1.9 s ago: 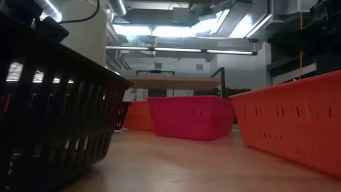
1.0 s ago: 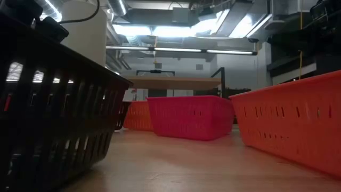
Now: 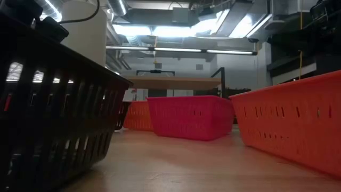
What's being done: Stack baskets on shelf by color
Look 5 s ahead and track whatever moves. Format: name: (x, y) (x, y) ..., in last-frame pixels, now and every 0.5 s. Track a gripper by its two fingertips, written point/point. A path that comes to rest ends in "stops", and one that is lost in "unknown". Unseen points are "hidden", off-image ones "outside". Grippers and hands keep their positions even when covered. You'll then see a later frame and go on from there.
pink plastic basket: (13, 109) (13, 109) (13, 109) (13, 109) (13, 109) (13, 109) (13, 109) (13, 109) (13, 109) (13, 109) (38, 85)
left gripper: (80, 72)/(75, 72) (82, 72)/(76, 72) (87, 67)/(82, 65) (92, 62)/(89, 59) (95, 46)/(92, 39) (83, 36)/(73, 21) (64, 57)/(46, 47) (45, 80)/(25, 73) (33, 100)/(13, 94) (26, 107)/(15, 103) (44, 80)/(40, 79)
right gripper: (268, 42)/(268, 39) (272, 43)/(271, 38) (270, 45)/(269, 40) (268, 46)/(266, 43) (274, 52)/(269, 48) (286, 57)/(275, 52) (284, 54)/(274, 50) (280, 53)/(271, 50) stops

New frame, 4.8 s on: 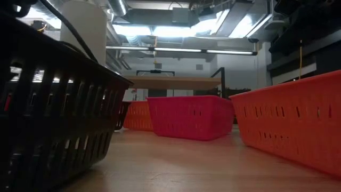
pink plastic basket: (13, 109) (75, 49) (115, 26) (122, 59) (123, 66) (125, 67) stops
left gripper: (21, 104)/(17, 102) (79, 45)/(76, 43) (116, 24)/(115, 22) (124, 60)/(125, 58) (124, 69)/(126, 66) (126, 63)/(128, 58) (121, 40)/(124, 34) (102, 36)/(107, 31) (96, 39)/(101, 35) (97, 41)/(100, 37) (94, 41)/(92, 37)
right gripper: (278, 53)/(269, 50) (278, 53)/(269, 50) (278, 53)/(269, 50) (278, 53)/(269, 50) (285, 58)/(271, 57) (285, 58)/(271, 57) (285, 58)/(271, 57) (282, 71)/(271, 66) (280, 92)/(272, 85) (278, 93)/(271, 90) (261, 60)/(258, 57)

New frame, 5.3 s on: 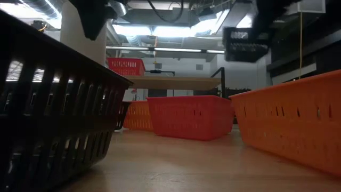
black plastic basket: (248, 44) (227, 50) (207, 55) (202, 60) (200, 65) (198, 69) stops
left gripper: (92, 41)/(88, 37) (99, 47)/(97, 43) (106, 53)/(107, 49) (108, 53)/(109, 49) (108, 52)/(110, 49) (109, 51)/(111, 48) (109, 53)/(111, 50) (142, 69)/(144, 66) (140, 102)/(144, 99) (149, 99)/(153, 96) (145, 104)/(150, 101)
right gripper: (251, 41)/(250, 38) (230, 46)/(229, 43) (208, 51)/(208, 49) (202, 57)/(202, 54) (200, 63)/(200, 60) (200, 63)/(199, 60) (206, 42)/(205, 39) (253, 18)/(249, 14) outside outside outside

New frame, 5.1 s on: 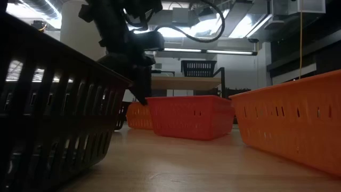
orange plastic basket: (152, 115) (149, 115) (149, 92) (152, 78) (156, 64) (160, 60) (161, 63) (161, 66) stops
left gripper: (144, 106)/(149, 103) (141, 123)/(143, 120) (147, 96)/(149, 93) (153, 79)/(155, 77) (160, 63)/(161, 60) (165, 58)/(166, 56) (165, 63)/(167, 60) (165, 66)/(166, 63) (165, 59)/(167, 56) (145, 48)/(147, 44) (110, 37)/(114, 33)

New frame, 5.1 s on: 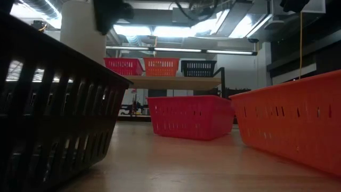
left gripper: (103, 35)/(107, 31) (35, 53)/(40, 48) (27, 61)/(33, 55) (20, 68)/(26, 62) (31, 89)/(36, 84) (95, 113)/(99, 109) (151, 85)/(154, 81) (129, 51)/(131, 47) (97, 61)/(95, 57) (64, 72)/(60, 67) (64, 76)/(59, 73)
right gripper: outside outside outside outside outside outside outside outside outside (101, 85)/(93, 76) (108, 98)/(102, 91)

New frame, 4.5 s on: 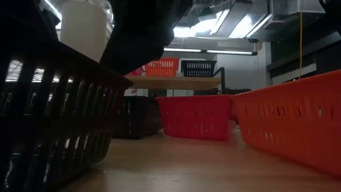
black plastic basket: (128, 117) (128, 117) (125, 112) (112, 88) (123, 60) (171, 25) (194, 25) (202, 40) (208, 40) (201, 51) (200, 56)
left gripper: (64, 72)/(60, 67) (64, 76)/(59, 73) (63, 79)/(58, 77) (60, 76)/(55, 74) (61, 75)/(56, 73) (67, 77)/(61, 75) (66, 75)/(61, 74) (63, 72)/(58, 71) stops
right gripper: (101, 85)/(93, 76) (108, 98)/(102, 91) (112, 103)/(107, 98) (104, 80)/(101, 76) (100, 66)/(97, 63) outside outside (206, 32)/(206, 30) (212, 33)/(211, 31) (204, 48)/(204, 45) (203, 52)/(202, 49)

